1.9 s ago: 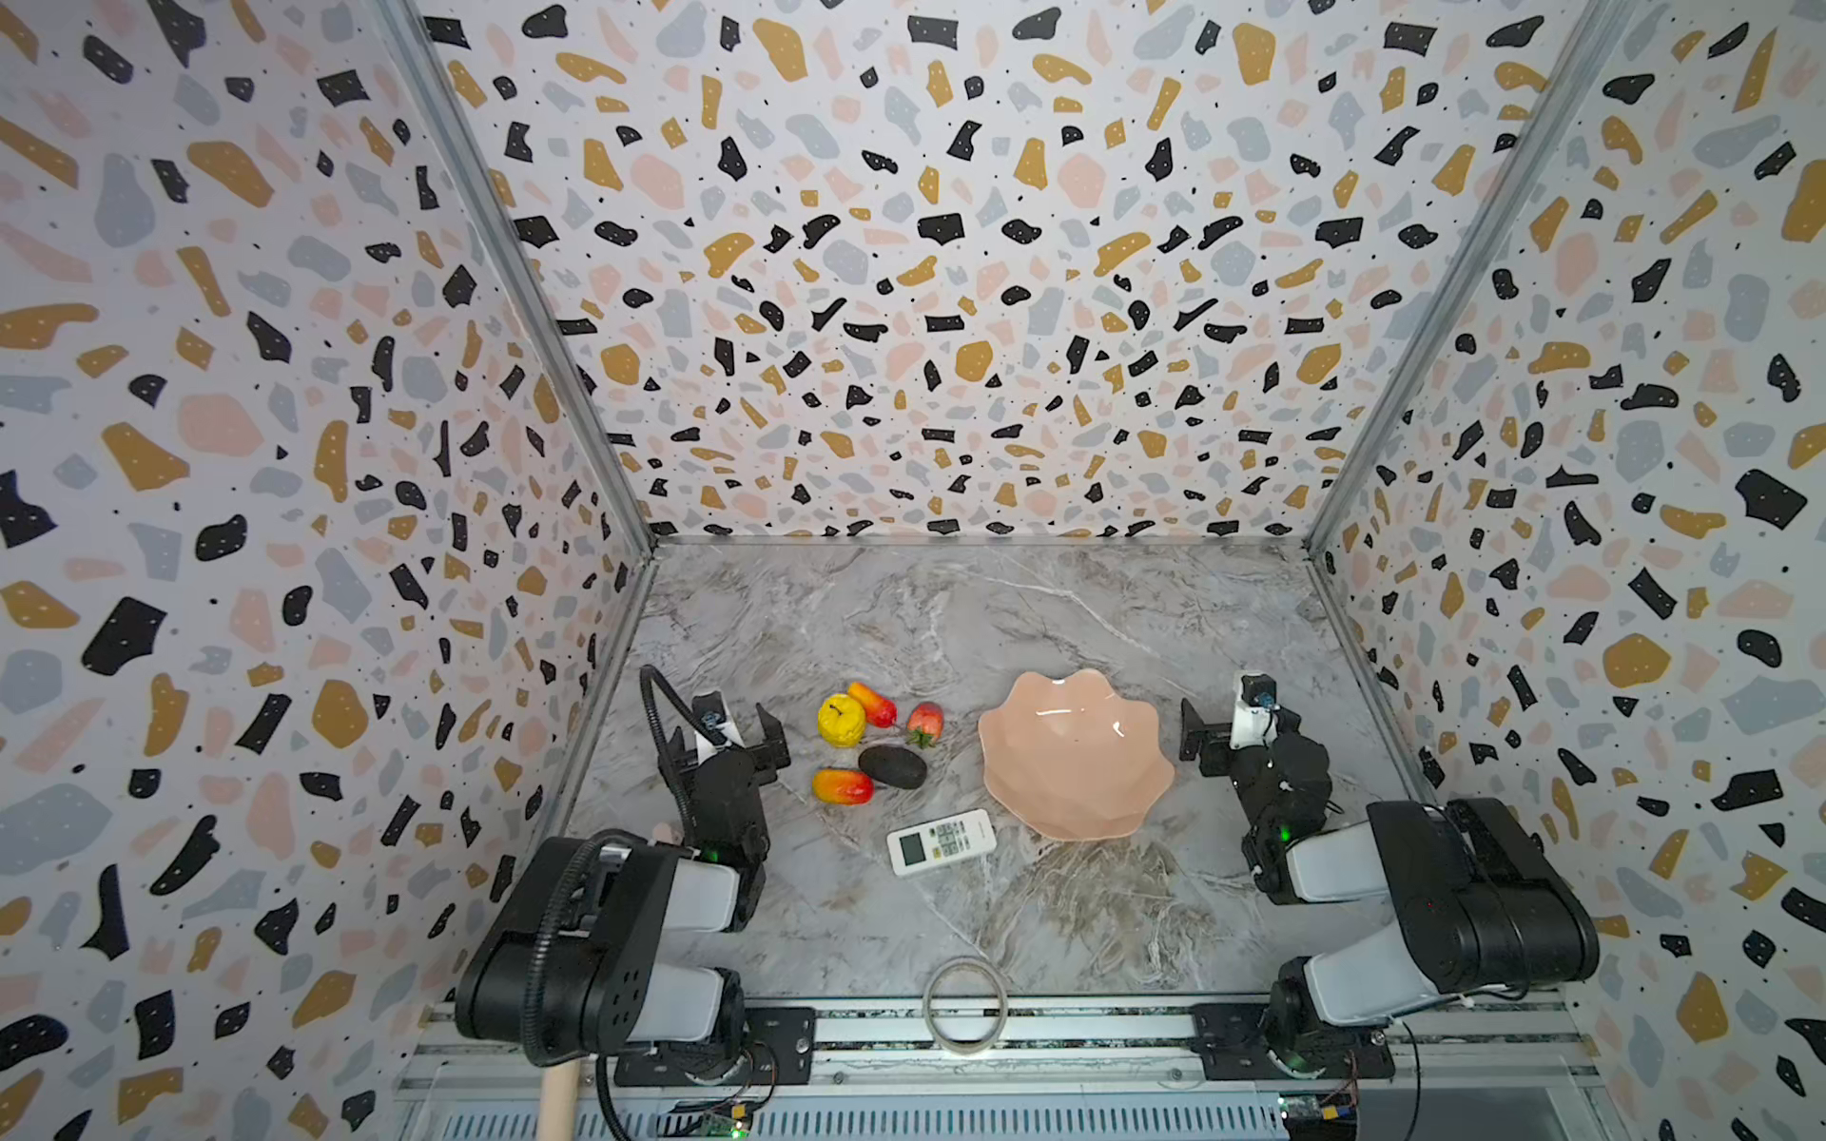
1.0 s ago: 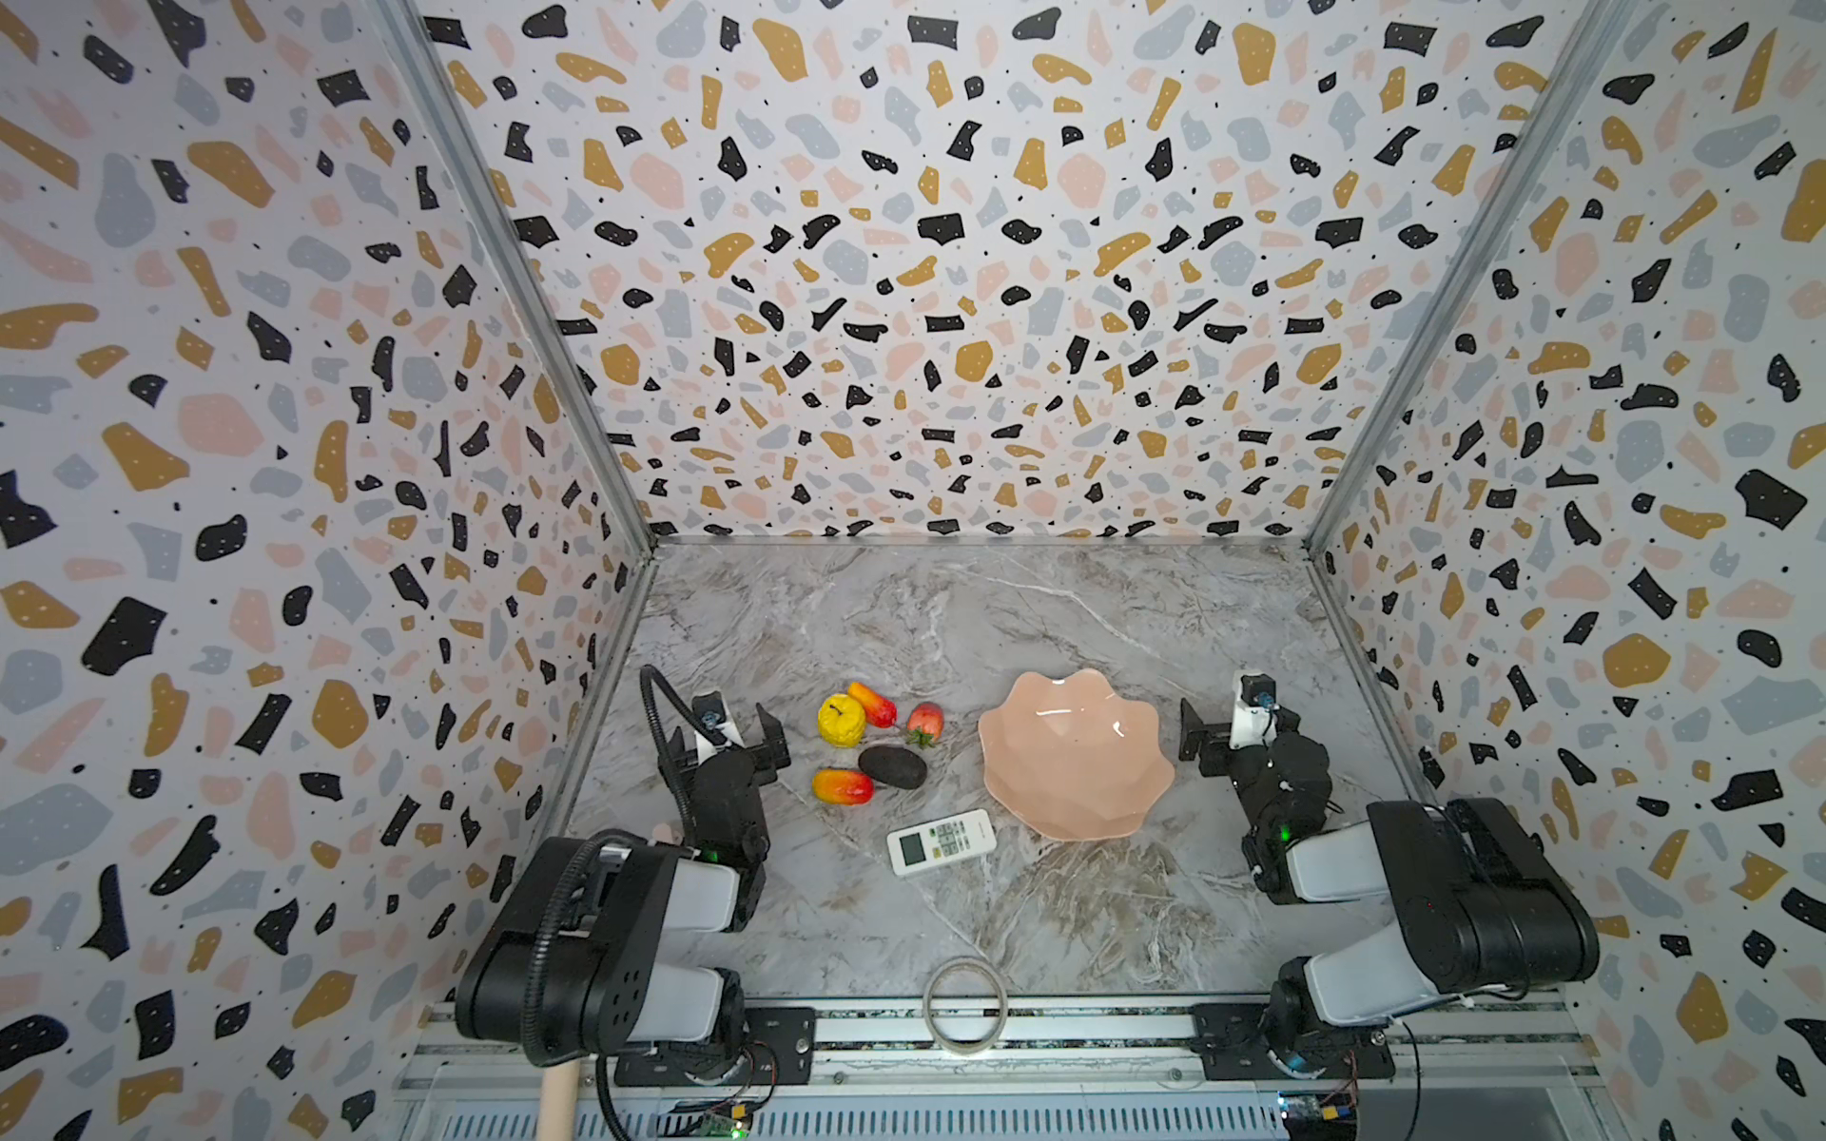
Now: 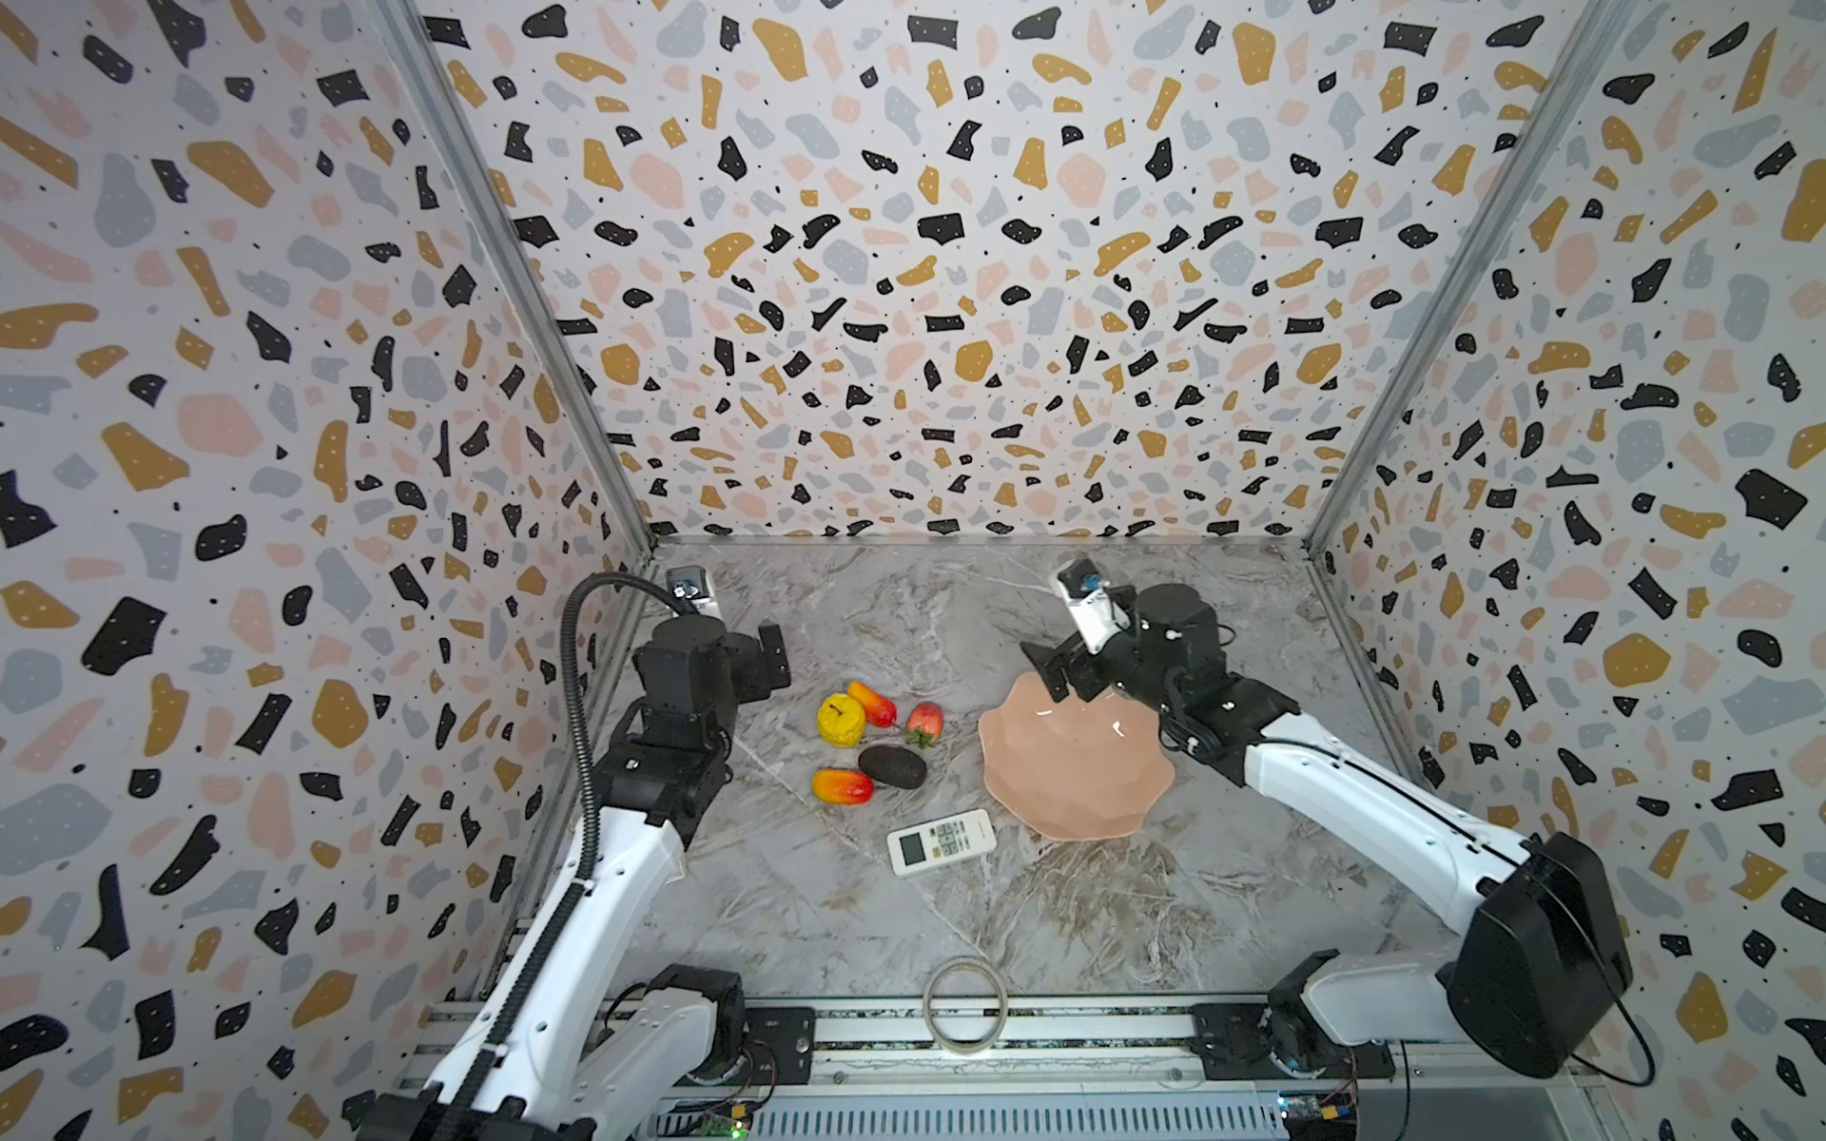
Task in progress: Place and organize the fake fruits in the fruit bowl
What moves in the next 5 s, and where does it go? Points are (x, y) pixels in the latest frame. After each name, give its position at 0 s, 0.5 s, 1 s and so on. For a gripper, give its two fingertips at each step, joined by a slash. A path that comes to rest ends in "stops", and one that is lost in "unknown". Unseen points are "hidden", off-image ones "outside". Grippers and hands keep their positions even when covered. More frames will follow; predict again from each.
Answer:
dark avocado: (893, 764) (893, 764) (893, 764) (893, 764) (893, 764) (905, 738) (1006, 714) (1082, 729) (1075, 755) stops
left gripper: (702, 639)/(773, 628) (759, 687)/(807, 687) stops
right gripper: (1024, 648)/(1087, 619) (864, 764)/(896, 725) (870, 773)/(896, 739) (873, 773)/(893, 745) (875, 775)/(895, 747) (893, 752)/(912, 721) (996, 727)/(1017, 700) (1070, 739)/(1095, 716) (1061, 762)/(1087, 741) (1056, 770)/(1090, 742) (991, 736)/(1027, 703)

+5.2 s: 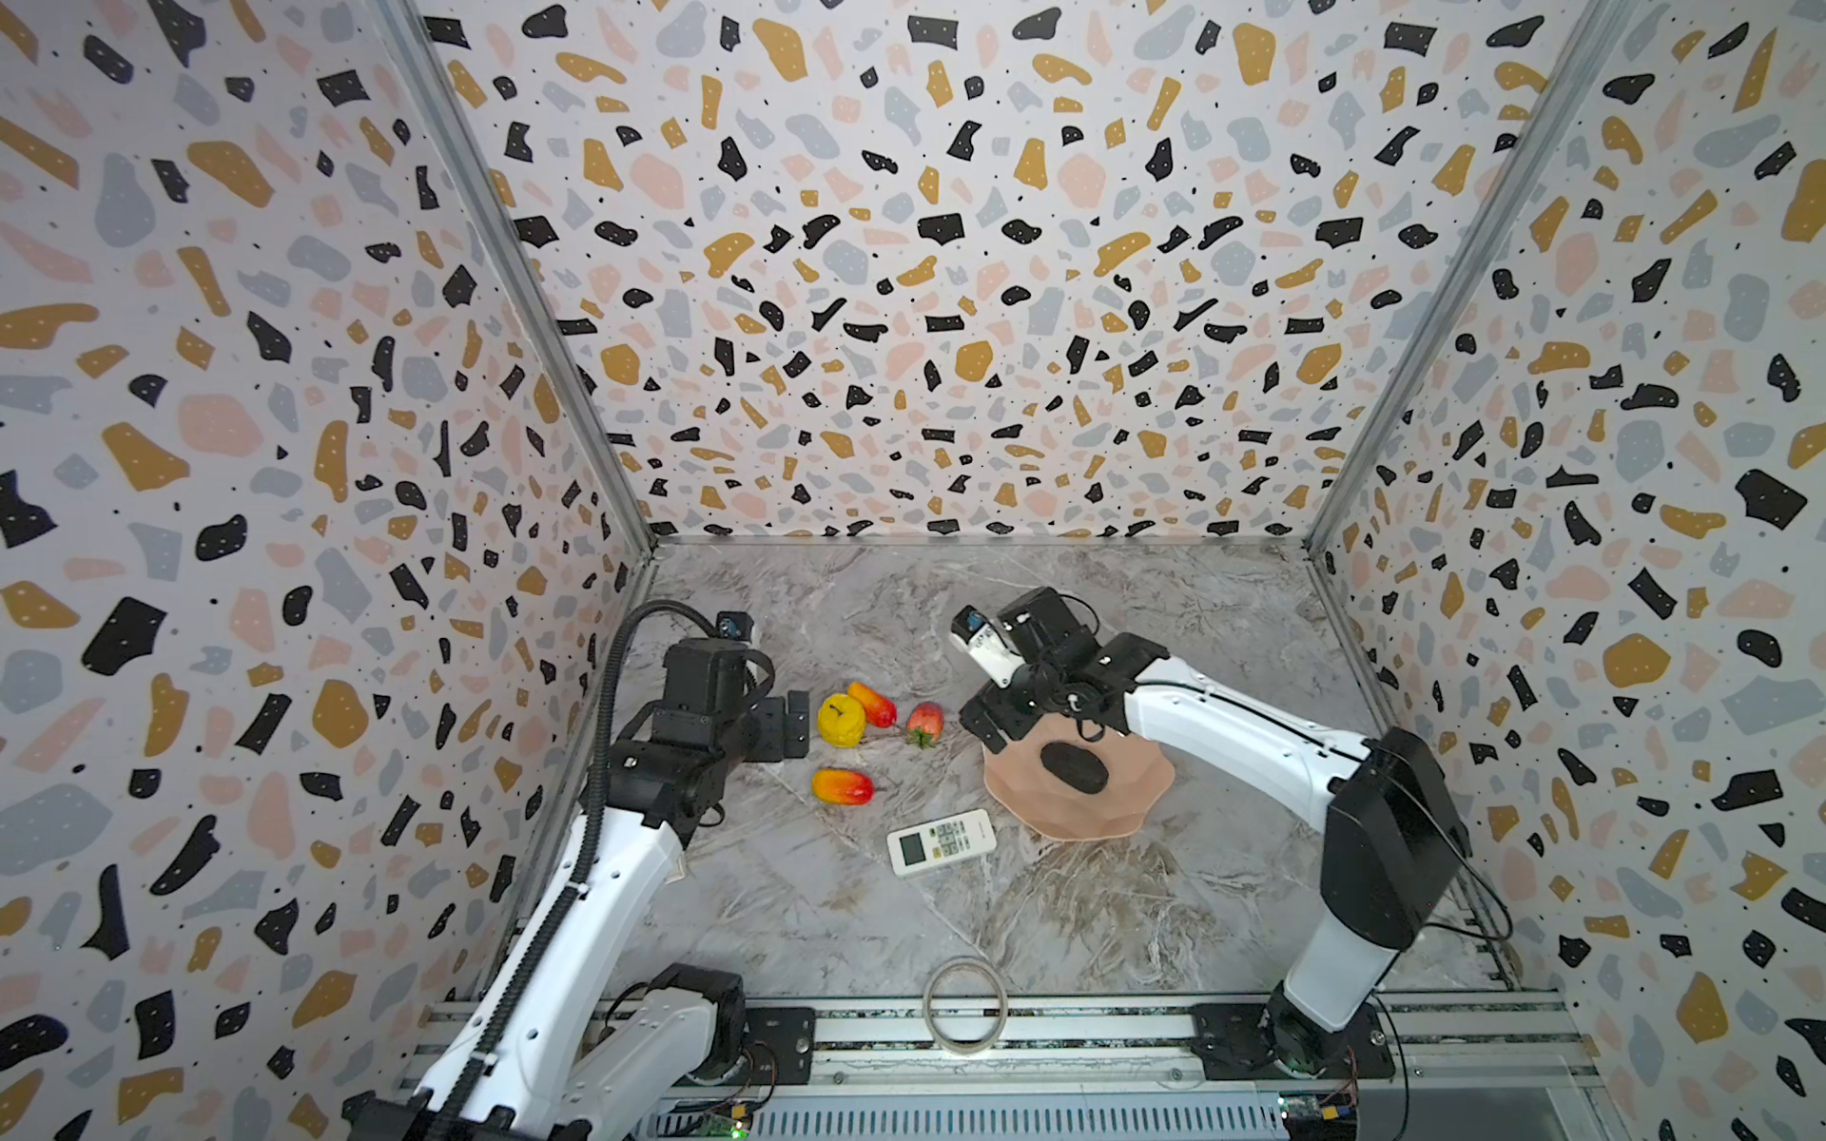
red strawberry: (924, 722) hidden hidden hidden hidden hidden hidden (1041, 750) stops
right gripper: (964, 722)/(1001, 687) (893, 750)/(924, 713) (896, 739)/(924, 710) (903, 726)/(926, 701) (917, 703)/(940, 680) (971, 705)/(994, 683) (995, 736)/(1018, 713) (996, 736)/(1030, 710) (913, 691)/(950, 660) (816, 736)/(853, 702) (819, 739)/(853, 705)

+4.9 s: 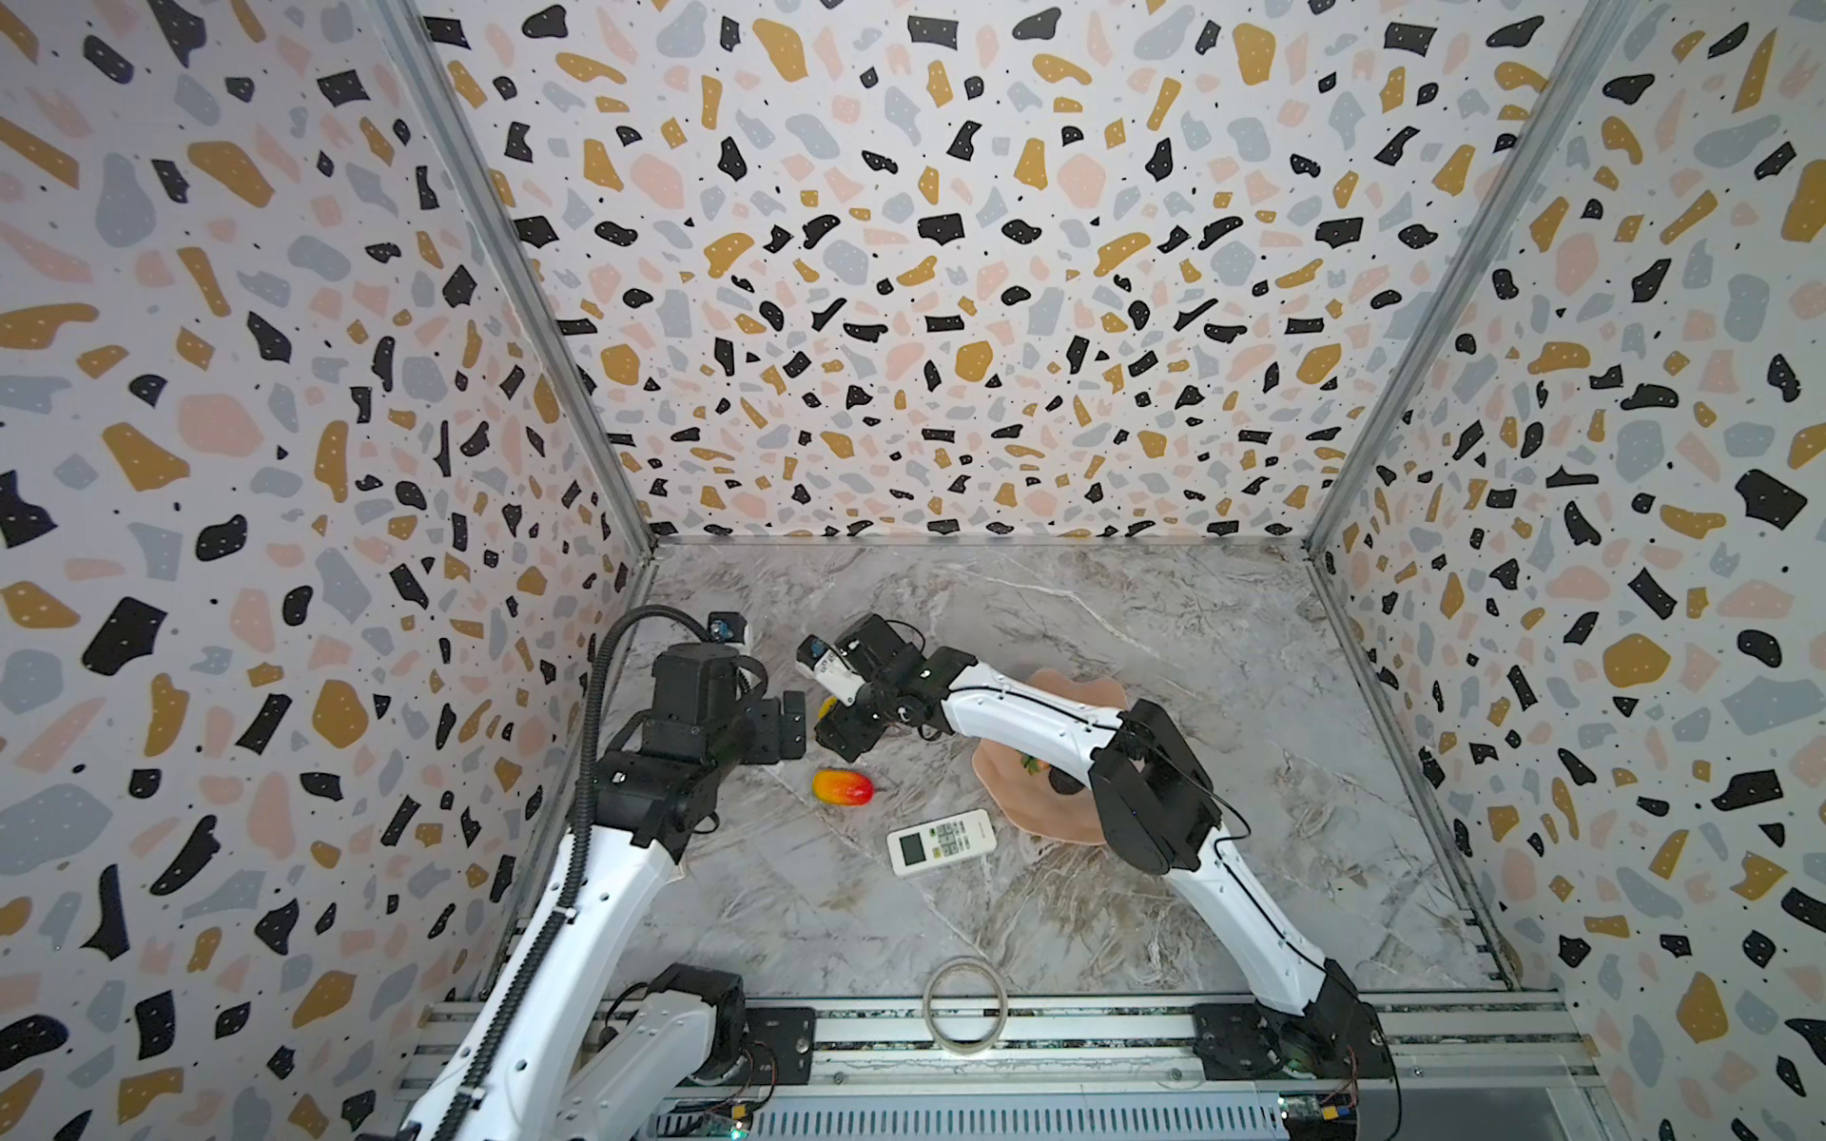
round yellow fruit: (842, 719) (842, 718) (845, 716) (1019, 679) (1099, 702) (1072, 711) hidden (1067, 727) (1067, 727) hidden hidden
right gripper: (819, 739)/(853, 705) (823, 738)/(854, 706) (830, 733)/(859, 702) (1004, 696)/(1033, 670) (1084, 716)/(1116, 693) (1056, 721)/(1090, 700) (1043, 717)/(1084, 695) (982, 689)/(1025, 661) (856, 710)/(890, 679) (839, 716)/(876, 685) (853, 710)/(876, 687)

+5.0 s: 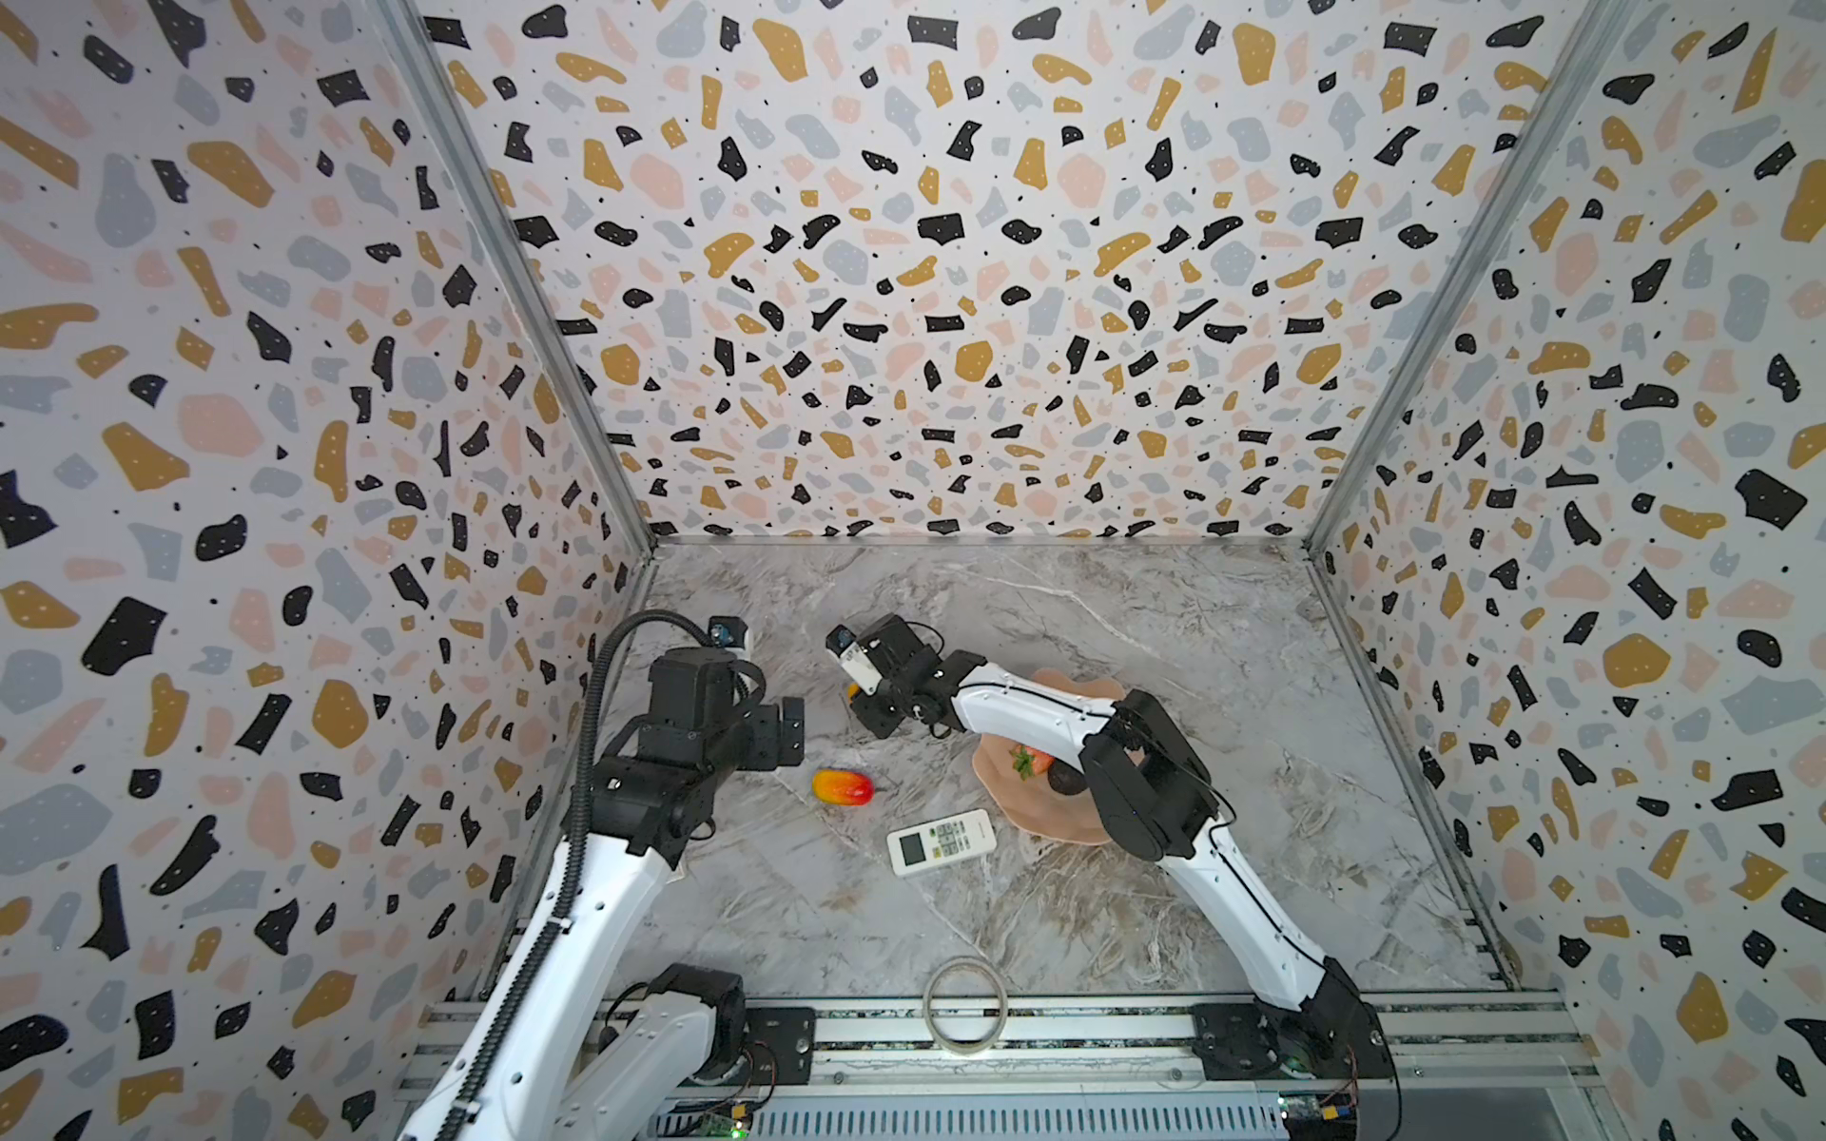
red-orange mango: (870, 702) (924, 673) hidden hidden hidden (1124, 747) hidden hidden hidden (1124, 747) hidden
red-orange mango: (842, 784) (842, 784) (842, 784) (842, 784) (842, 784) (842, 784) (842, 784) (842, 784) (846, 784) (870, 774) (968, 725)
right gripper: (853, 710)/(876, 687) (913, 687)/(936, 662) (993, 716)/(1018, 694) (1072, 745)/(1100, 726) (1088, 735)/(1125, 717) (1009, 734)/(1046, 707) (865, 800)/(888, 757) (821, 804)/(843, 765) (837, 799)/(852, 767) (861, 789)/(876, 758) (959, 739)/(976, 711)

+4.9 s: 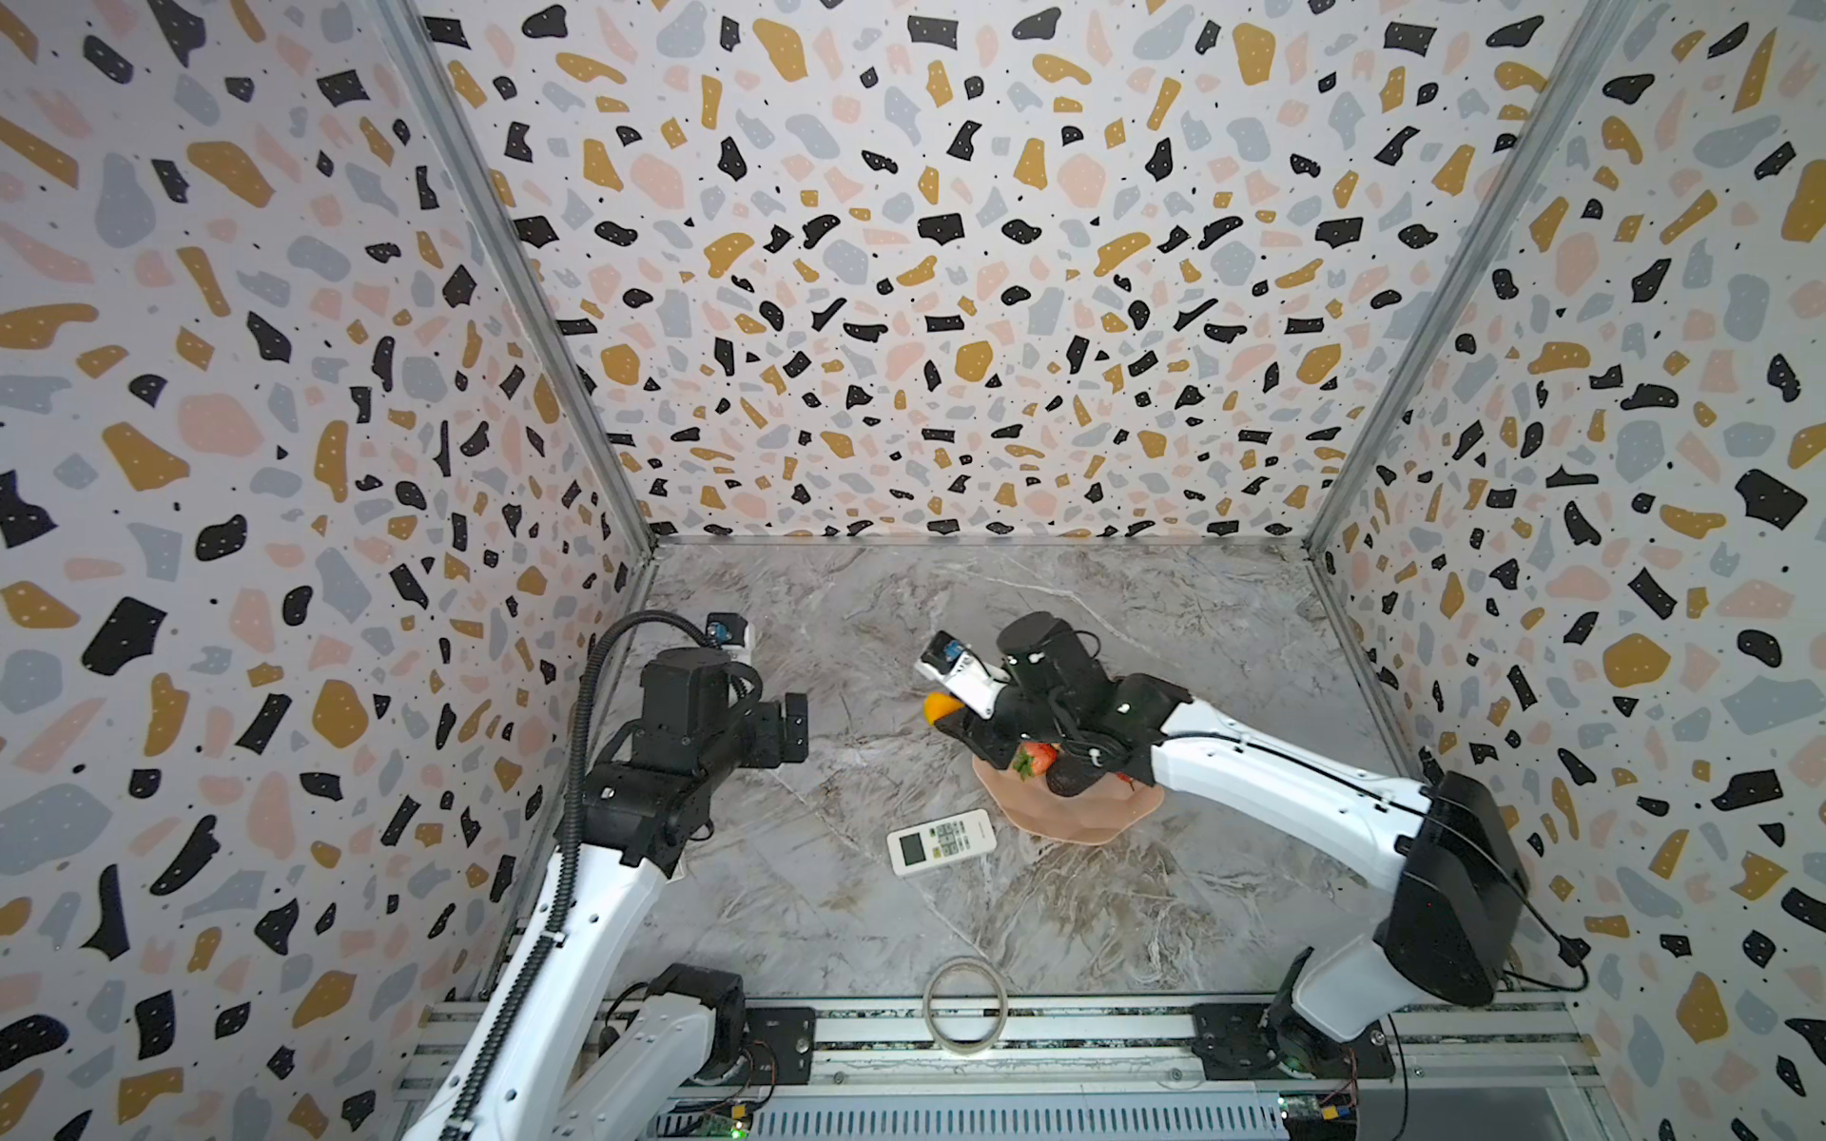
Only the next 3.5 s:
red-orange mango: (953, 713) (1028, 773) (1038, 785) stops
left gripper: (739, 699)/(796, 696) (739, 699)/(799, 696) (739, 699)/(799, 696) (739, 699)/(799, 696) (730, 676)/(801, 669) (689, 695)/(774, 675) (679, 720)/(765, 697) (684, 725)/(769, 699)
right gripper: (944, 727)/(962, 699) (1020, 788)/(1037, 759) (1028, 798)/(1047, 771) (1022, 800)/(1049, 770) (1126, 689)/(1196, 682) (1213, 695)/(1299, 709) stops

